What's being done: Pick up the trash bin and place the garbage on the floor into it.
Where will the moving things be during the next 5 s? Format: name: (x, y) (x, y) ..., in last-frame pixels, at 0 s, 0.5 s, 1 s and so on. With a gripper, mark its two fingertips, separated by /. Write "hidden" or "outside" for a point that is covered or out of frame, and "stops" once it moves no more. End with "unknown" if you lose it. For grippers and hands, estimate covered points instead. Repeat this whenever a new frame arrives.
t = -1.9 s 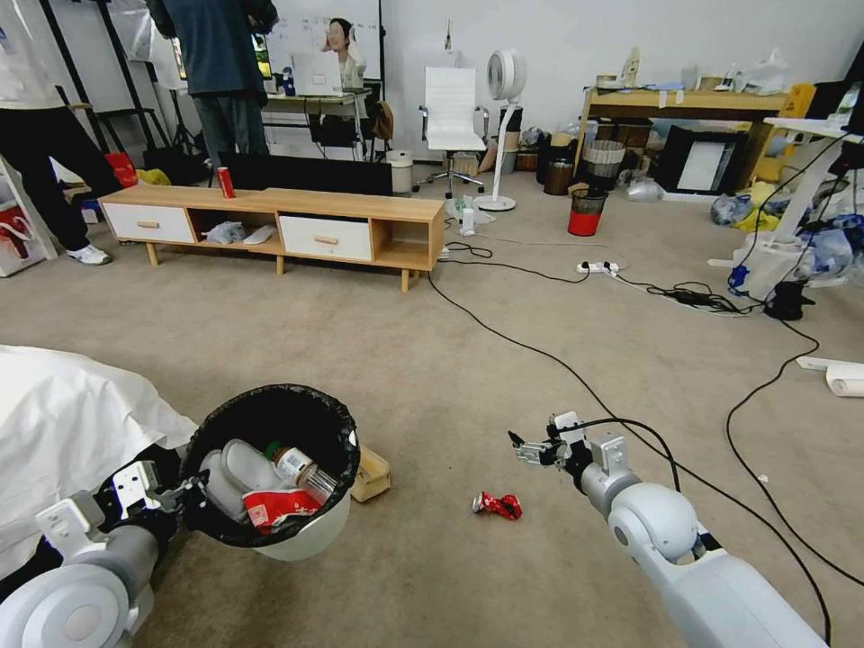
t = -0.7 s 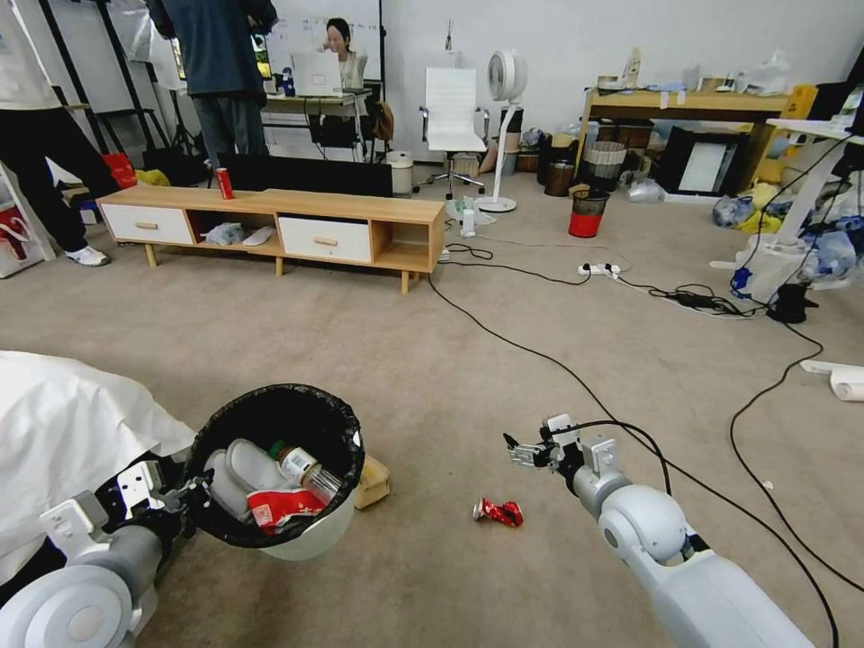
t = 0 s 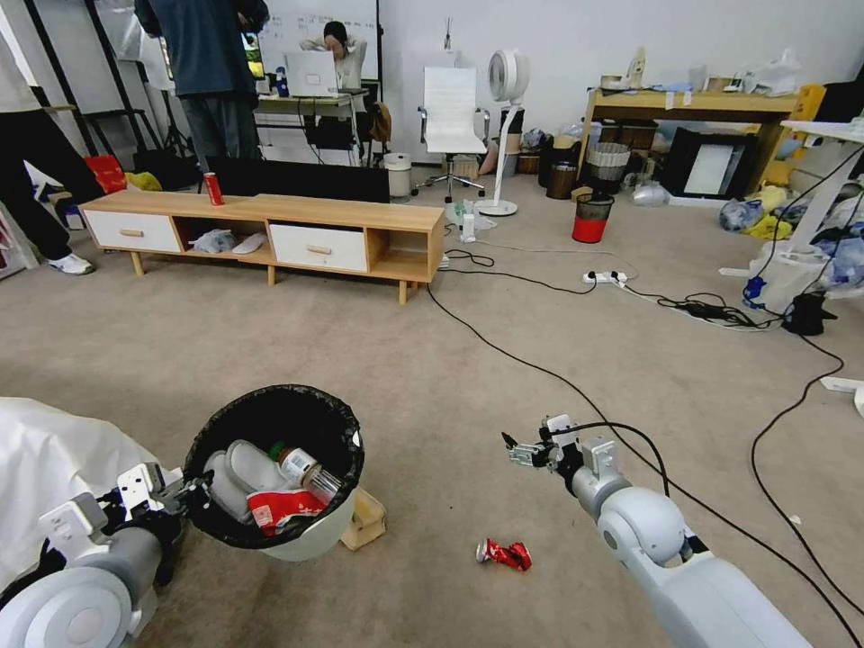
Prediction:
robot's right gripper: (550, 419)/(504, 435) (559, 443)/(518, 469) (541, 486)/(522, 536) (520, 507)/(509, 559) (499, 515)/(486, 563) (494, 529)/(481, 577) (523, 545)/(509, 592) (525, 534)/(510, 577) (520, 521)/(502, 562) (512, 527)/(494, 568) (520, 536)/(500, 576)

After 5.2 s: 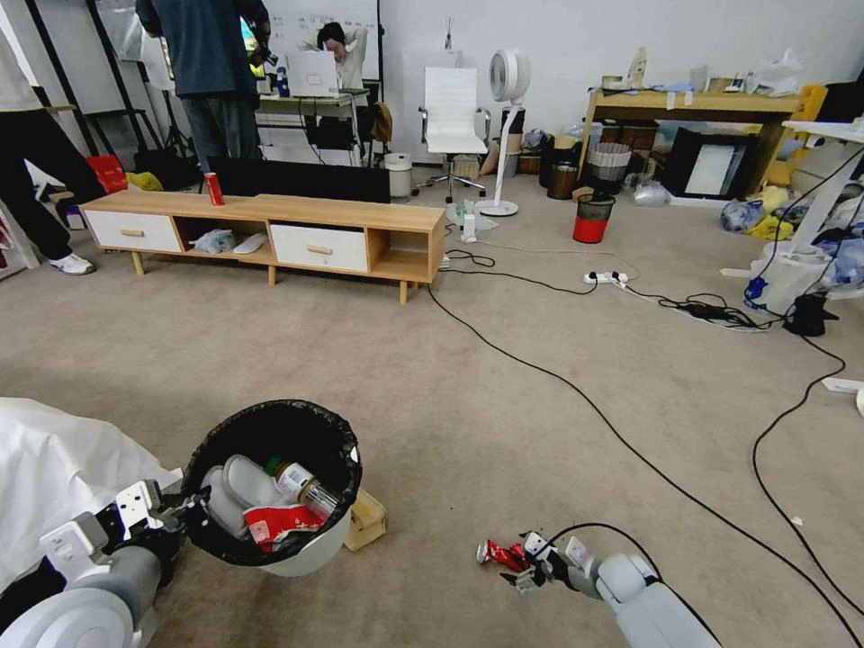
crushed red soda can: (504, 555) (504, 555) (504, 558) (505, 561) (505, 562) (505, 562) (505, 562) (505, 562) (503, 565) (501, 565) (499, 529)
robot's right gripper: (525, 537)/(505, 575) (523, 541)/(502, 579) (517, 550)/(505, 570) (506, 556)/(506, 556) (505, 558)/(505, 558) (510, 545)/(499, 564) (519, 539)/(497, 575) (522, 547)/(499, 583) (510, 556)/(498, 576) (503, 561)/(498, 570) (501, 525)/(495, 533)

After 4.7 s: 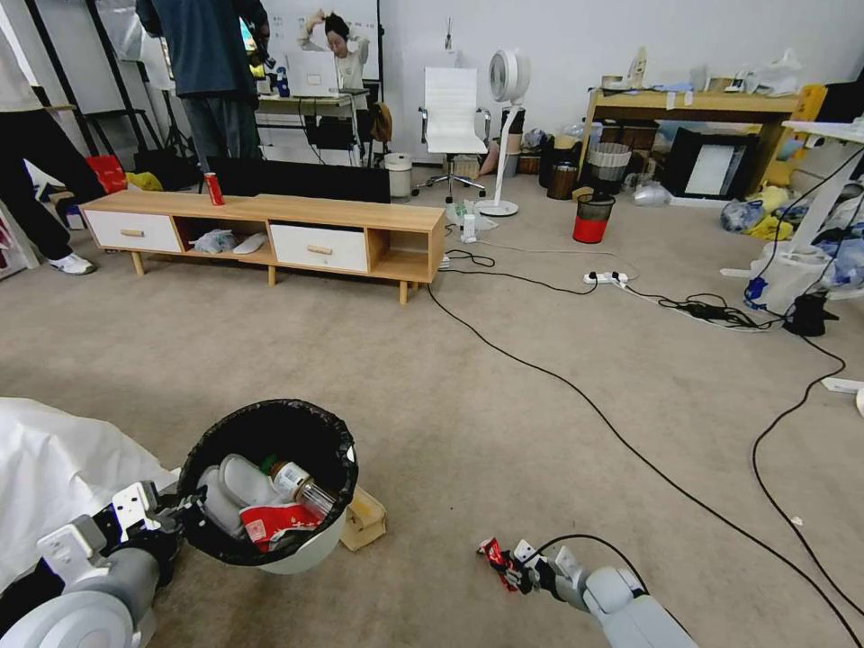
white trash bin with black liner: (269, 486) (269, 486) (269, 489) (275, 493) (274, 491) (273, 489) (272, 487) (270, 485) (269, 484) (255, 479) (247, 476)
crushed red soda can: (499, 564) (499, 506) (454, 369) (288, 321) (280, 359) (273, 397) (283, 427) (296, 454) (310, 482) (300, 484) (293, 480)
robot's left gripper: (200, 492)/(202, 491) (200, 493)/(202, 492) (200, 494)/(202, 493) (207, 497)/(209, 496) (205, 493)/(207, 492) (203, 493)/(205, 492) (205, 492)/(207, 490) (204, 491)/(206, 490) (202, 490)/(204, 489) (184, 486)/(186, 485) (176, 485)/(178, 484)
robot's right gripper: (502, 558)/(496, 567) (503, 483)/(496, 491) (432, 345)/(423, 356) (275, 324)/(265, 340) (249, 376)/(239, 393) (270, 397)/(260, 413) (289, 402)/(279, 417) (319, 388)/(289, 432) (334, 365)/(294, 415) (439, 285)/(389, 309) (485, 328)/(434, 336)

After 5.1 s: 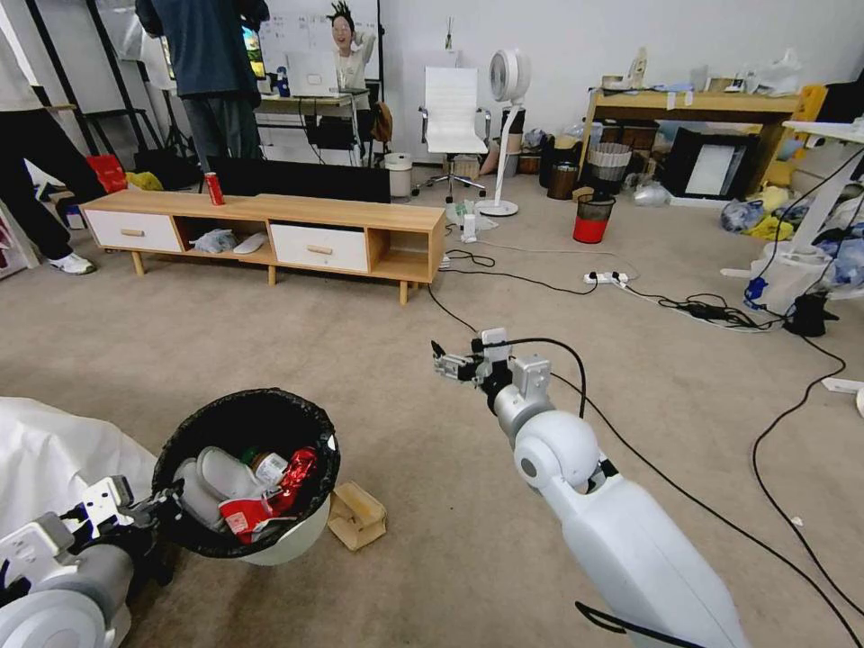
brown paper bag: (358, 517) (358, 517) (366, 513) (416, 508) (453, 509) stops
robot's right gripper: (485, 335)/(433, 344) (483, 341)/(432, 351) (481, 340)/(430, 350) (481, 343)/(430, 353) (490, 356)/(440, 367) (489, 358)/(439, 368) (475, 392)/(429, 406) (472, 443)/(430, 459) (473, 470)/(434, 486) (477, 481)/(440, 498) (477, 492)/(442, 511)

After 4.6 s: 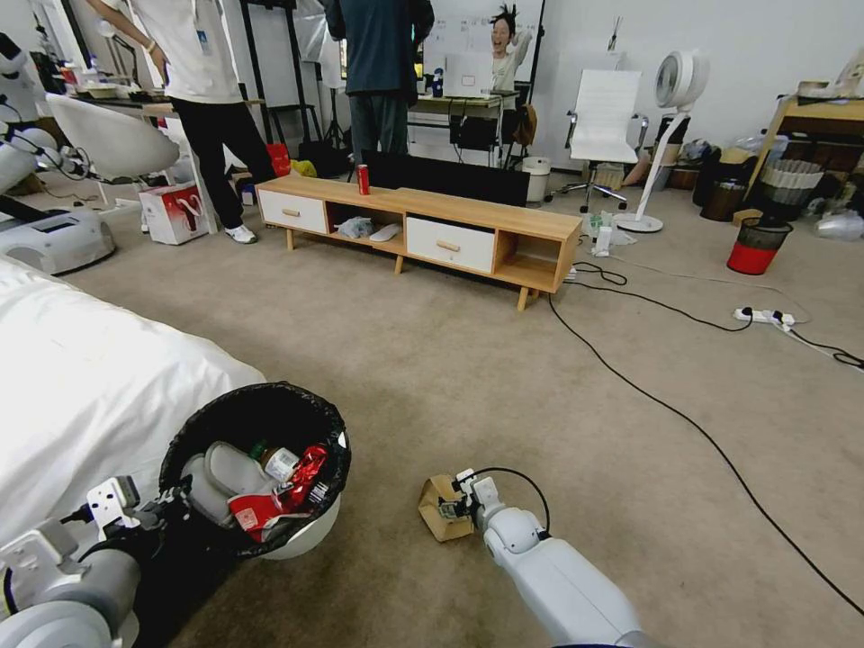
white trash bin with black liner: (257, 468) (257, 471) (258, 474) (259, 477) (260, 477) (260, 478) (259, 477) (260, 476) (268, 480) (282, 489) (288, 491)
crushed red soda can: (305, 475) (306, 477) (306, 480) (306, 482) (307, 483) (308, 483) (306, 482) (307, 482) (313, 486) (327, 496) (332, 496)
brown paper bag: (447, 508) (447, 508) (447, 508) (447, 508) (445, 508) (444, 508) (441, 504) (442, 487) (448, 415) (403, 335) (345, 365)
robot's left gripper: (186, 482)/(187, 481) (186, 483)/(188, 481) (186, 487)/(187, 486) (189, 486)/(191, 485) (191, 487)/(192, 486) (191, 487)/(193, 486) (190, 486)/(192, 485) (190, 485)/(192, 484) (199, 489)/(201, 488) (218, 495)/(220, 494) (225, 492)/(227, 492)
robot's right gripper: (478, 483)/(442, 501) (475, 495)/(440, 516) (467, 505)/(432, 526) (472, 504)/(437, 523) (476, 501)/(441, 521) (466, 501)/(448, 511) (454, 502)/(454, 502) (456, 490)/(456, 490) (472, 411)/(472, 411) (410, 323)/(410, 323) (357, 367)/(357, 367)

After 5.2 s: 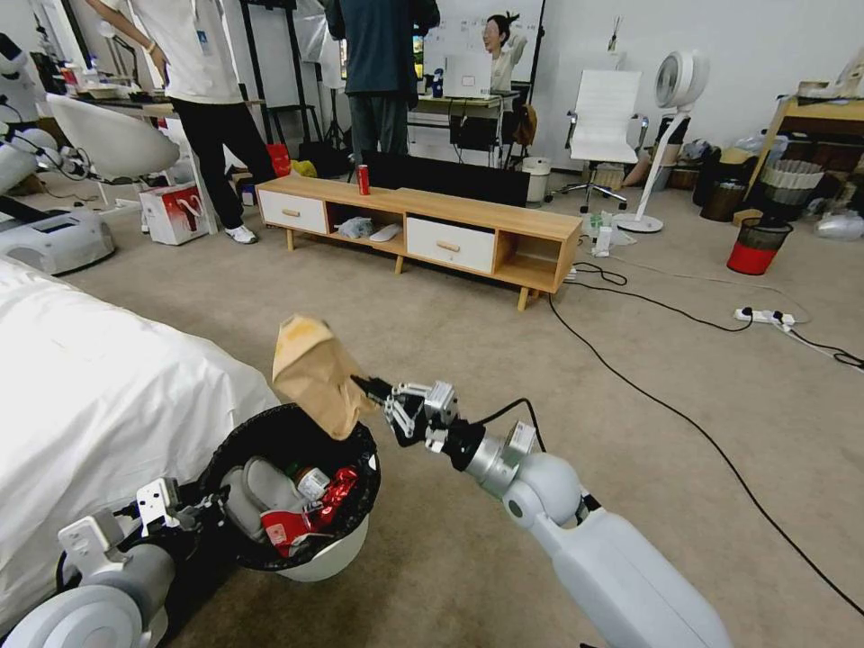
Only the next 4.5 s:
white trash bin with black liner: (290, 491) (298, 490) (306, 488) (311, 487) (314, 490) (310, 487) (307, 484) (304, 478) stops
brown paper bag: (321, 377) (323, 400) (326, 424) (327, 441) (328, 468) (329, 483) (329, 491) (327, 486) stops
robot's left gripper: (223, 491)/(224, 490) (222, 489)/(223, 488) (238, 488)/(239, 488) (246, 486)/(247, 485) (246, 485)/(248, 484) (242, 485)/(244, 484) (237, 481)/(238, 480) (236, 477)/(238, 476) stops
robot's right gripper: (356, 391)/(356, 392) (365, 426)/(365, 426) (358, 435)/(358, 435) (361, 434)/(360, 434) (372, 422)/(354, 447) (394, 413)/(359, 460) (493, 314)/(443, 331) (544, 332)/(491, 337) (545, 331)/(492, 336) (553, 336)/(500, 342)

